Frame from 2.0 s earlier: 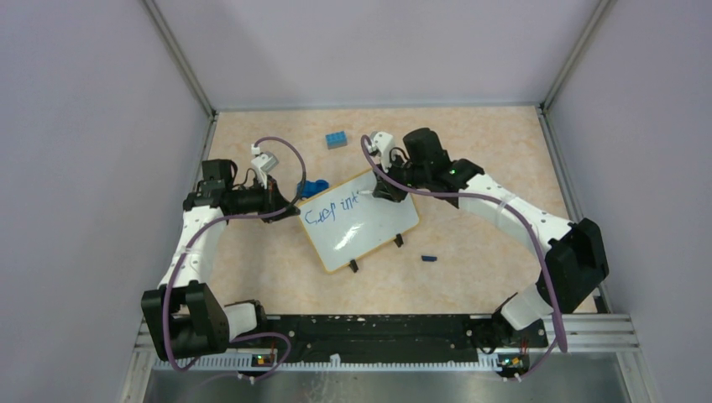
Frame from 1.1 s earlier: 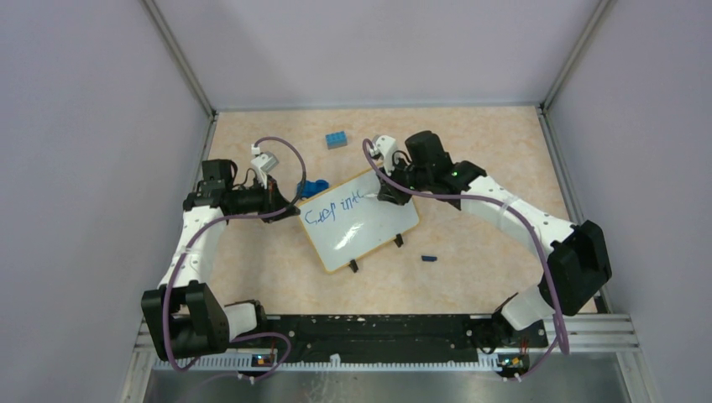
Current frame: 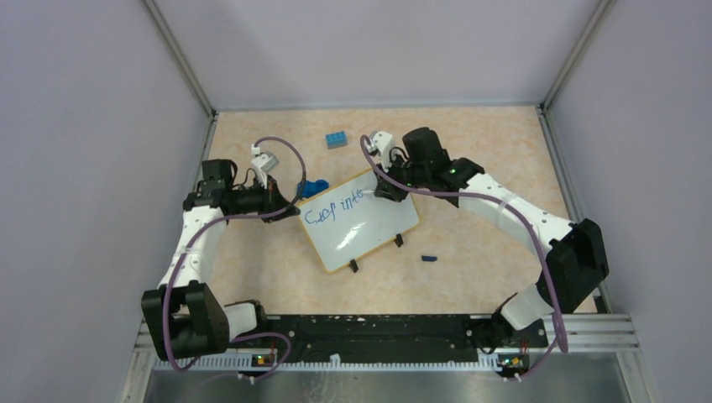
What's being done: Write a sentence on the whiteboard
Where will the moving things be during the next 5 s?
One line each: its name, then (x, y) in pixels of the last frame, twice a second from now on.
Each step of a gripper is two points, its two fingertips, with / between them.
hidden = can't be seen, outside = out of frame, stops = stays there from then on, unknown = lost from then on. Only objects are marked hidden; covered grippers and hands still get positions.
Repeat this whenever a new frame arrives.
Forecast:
robot's right gripper: (375, 192)/(376, 191) (380, 188)/(381, 186) (386, 190)/(386, 189) (387, 186)/(388, 185) (386, 186)/(387, 185) (386, 188)/(386, 187) (388, 186)/(389, 185) (388, 185)/(389, 184) (390, 194)/(391, 193) (385, 200)/(385, 198) (391, 190)/(392, 189)

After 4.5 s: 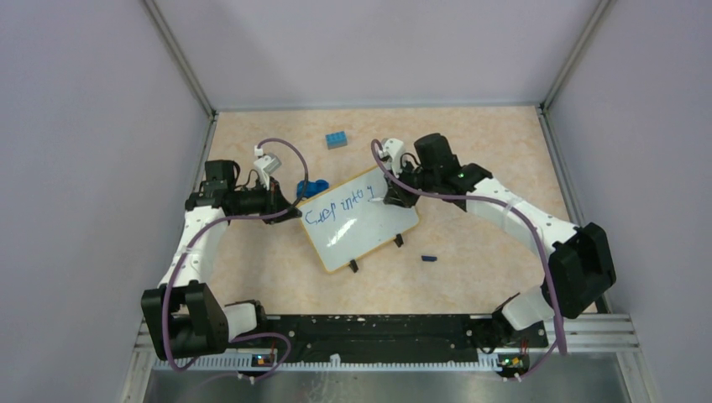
white marker pen: (388, 200) (393, 193) (394, 189) stops
robot's right gripper: (385, 199)/(385, 198) (391, 190)/(392, 189) (391, 187)/(392, 186) (392, 189)/(393, 187) (396, 187)/(397, 186) (394, 188)/(395, 186) (391, 187)/(392, 186) (393, 185)/(394, 184) stops

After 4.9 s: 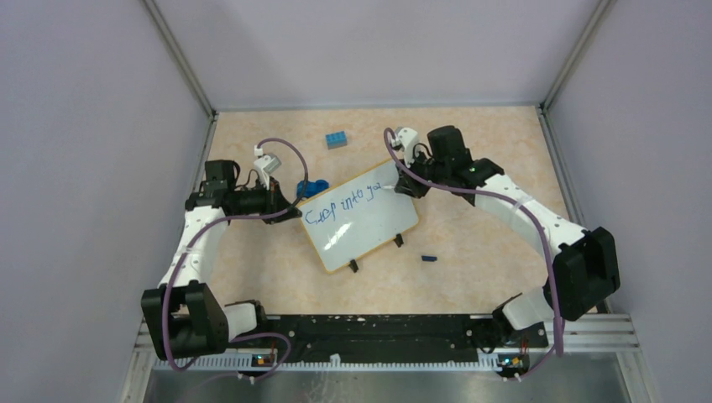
white marker pen: (399, 188) (401, 186) (403, 182) (404, 182) (406, 187) (406, 181) (407, 178) (409, 184) (410, 190) (412, 179) (409, 183)
robot's right gripper: (397, 187)/(398, 186) (401, 185)/(401, 184) (401, 180)/(402, 178) (401, 182)/(402, 181) (403, 186)/(404, 184) (404, 179)/(405, 178) (404, 176)/(405, 175) (406, 180)/(407, 178) (408, 190)/(409, 189) (409, 176)/(410, 175) (407, 182)/(407, 181)

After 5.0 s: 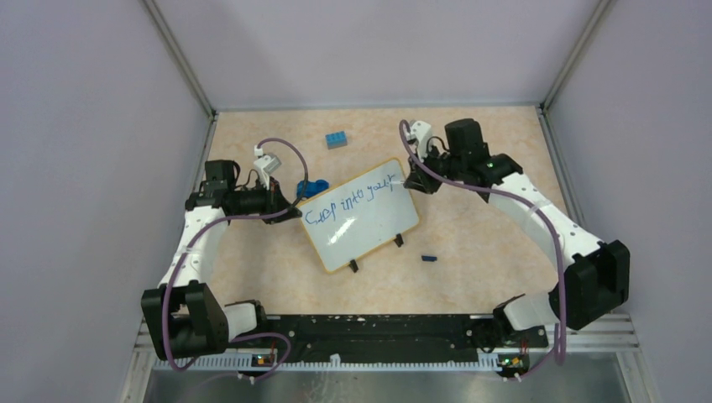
white marker pen: (408, 184) (376, 219) (360, 231) (354, 236) (357, 233) (360, 230) (361, 233) (361, 246) (363, 243) (363, 234) (360, 233)
robot's right gripper: (405, 183)/(405, 182) (371, 221)/(371, 219) (354, 231)/(354, 229) (352, 237)/(353, 235) (355, 233)/(356, 231) (357, 228)/(358, 227) (357, 231)/(357, 229) (360, 251)/(360, 249) (361, 236)/(361, 235) (359, 231)/(360, 230) (357, 231)/(357, 230)

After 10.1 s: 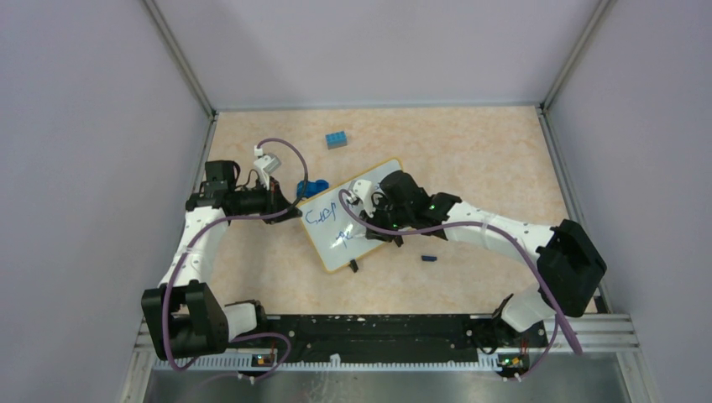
white marker pen: (370, 235) (370, 232) (368, 229) (368, 230) (370, 229) (373, 230) (376, 230) (378, 232) (381, 230) (382, 224) (382, 224)
robot's right gripper: (368, 233)/(368, 232) (367, 230)/(368, 228) (365, 228)/(365, 227) (364, 230)/(365, 228) (368, 226)/(369, 225) (372, 232)/(372, 231) (374, 228)/(375, 227) (375, 230)/(375, 228) (378, 230)/(379, 228) (379, 222)/(380, 220) (379, 222)/(380, 220)

